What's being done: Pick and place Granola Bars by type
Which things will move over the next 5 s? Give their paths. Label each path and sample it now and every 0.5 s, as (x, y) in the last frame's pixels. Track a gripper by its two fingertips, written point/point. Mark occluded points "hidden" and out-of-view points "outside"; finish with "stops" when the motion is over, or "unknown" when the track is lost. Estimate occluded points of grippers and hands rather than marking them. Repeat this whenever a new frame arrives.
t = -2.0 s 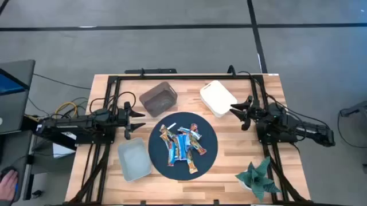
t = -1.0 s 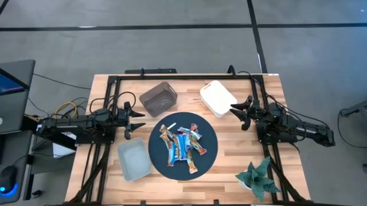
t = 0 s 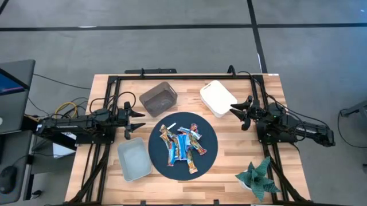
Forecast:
robot's left gripper: (145, 116)/(146, 123) (145, 116)/(146, 123) (145, 114)/(145, 115) (143, 109)/(144, 109) (125, 95)/(120, 99) (123, 106)/(116, 112) (142, 112)/(139, 118) (143, 114)/(140, 121) stops
robot's right gripper: (229, 110)/(230, 106) (229, 110)/(230, 106) (229, 110)/(230, 106) (235, 103)/(233, 102) (265, 91)/(261, 86) (203, 120)/(202, 116) (196, 135)/(198, 131) (187, 135)/(190, 133) (187, 133)/(193, 130) (185, 136)/(191, 132) (186, 136)/(190, 134)

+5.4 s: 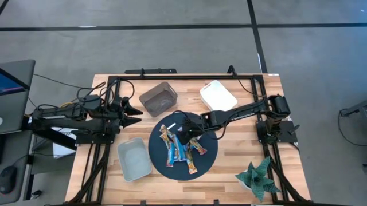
dark-wrapped granola bar: (186, 142) (192, 126) (203, 108) (215, 95) hidden (213, 97) stops
red-tipped blue granola bar: (171, 154) (169, 155) (169, 155) (169, 155) (169, 155) (169, 155) (167, 155) (165, 155) stops
robot's left gripper: (144, 113)/(142, 119) (144, 112)/(142, 118) (144, 109)/(143, 115) (143, 106)/(144, 111) (145, 111)/(146, 116) (159, 125)/(159, 131) (167, 134)/(164, 139) (168, 136)/(165, 141) (167, 135)/(165, 139) (167, 134)/(164, 137) (165, 136)/(165, 136)
robot's right gripper: (184, 134)/(185, 134) (180, 125)/(180, 125) (209, 96)/(209, 96) (217, 89)/(219, 87) (205, 96)/(211, 90) (200, 118)/(203, 111) (201, 123)/(203, 117) (202, 126)/(203, 120) stops

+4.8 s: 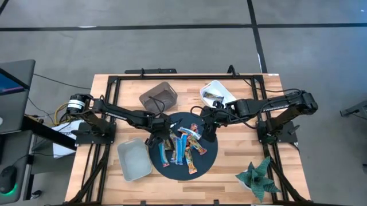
orange-tipped granola bar: (166, 140) (170, 138) (174, 123) (175, 113) (175, 114) (175, 115) (175, 115) (175, 115) (175, 115) hidden hidden
robot's left gripper: (165, 135)/(165, 135) (169, 134)/(169, 134) (169, 104)/(169, 104) (172, 114)/(172, 115) (176, 108)/(173, 114) (179, 107)/(175, 113) (180, 108)/(175, 113) (175, 110)/(172, 113) (176, 116)/(175, 117) (180, 118)/(176, 122) (177, 118)/(176, 120)

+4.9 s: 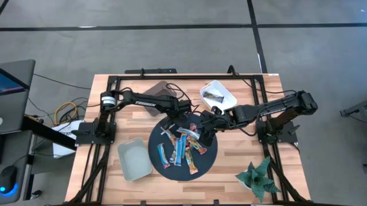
robot's left gripper: (178, 118)/(175, 120) (177, 117)/(176, 119) (186, 111)/(185, 112) (179, 98)/(178, 100) (161, 85)/(162, 86) (160, 90)/(160, 92) (157, 93)/(159, 97) (163, 97)/(163, 102) (154, 108)/(154, 115) (165, 137)/(165, 143) (168, 148)/(168, 153)
robot's right gripper: (199, 130)/(200, 125) (199, 130)/(200, 125) (199, 130)/(200, 125) (199, 130)/(201, 125) (199, 130)/(200, 125) (199, 130)/(200, 125) (199, 130)/(200, 125) (198, 132)/(200, 127) (194, 134)/(196, 130) (207, 136)/(207, 131) (209, 143)/(208, 138)

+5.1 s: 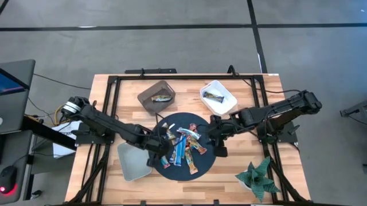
robot's left gripper: (168, 148)/(166, 154) (167, 149)/(163, 154) (165, 150)/(161, 156) (163, 149)/(160, 154) (161, 151)/(161, 151) (163, 144)/(163, 144) (144, 146)/(144, 146) (131, 152)/(130, 153) (131, 151)/(130, 156) (139, 136)/(141, 142) (139, 124)/(142, 129)
robot's right gripper: (206, 144)/(206, 138) (201, 142)/(202, 137) (201, 143)/(201, 137) (202, 143)/(202, 137) (202, 143)/(202, 137) (202, 142)/(202, 137) (202, 141)/(202, 136) (202, 140)/(202, 135) (202, 140)/(202, 135) (198, 143)/(200, 138) (197, 147)/(200, 141)

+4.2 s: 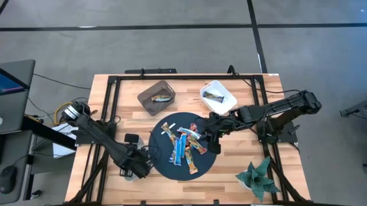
red-tipped granola bar: (197, 145) (197, 145) (197, 145) (197, 145) (197, 145) (196, 144) (190, 144) (175, 145) (164, 145) stops
robot's left gripper: (132, 151)/(131, 157) (139, 128)/(141, 133) (139, 122)/(142, 128) (139, 122)/(142, 127) (140, 123)/(143, 128) (140, 123)/(144, 128) (140, 123)/(144, 128) (141, 121)/(144, 126) (141, 121)/(144, 126) (145, 123)/(149, 128) (147, 124)/(151, 129)
robot's right gripper: (201, 140)/(201, 135) (197, 145)/(199, 140) (196, 148)/(199, 141) (195, 147)/(199, 140) (194, 151)/(198, 143) (195, 149)/(197, 145) (193, 147)/(193, 147) (171, 147)/(171, 146) (175, 147)/(176, 137) (187, 134)/(191, 125) (185, 133)/(190, 125)

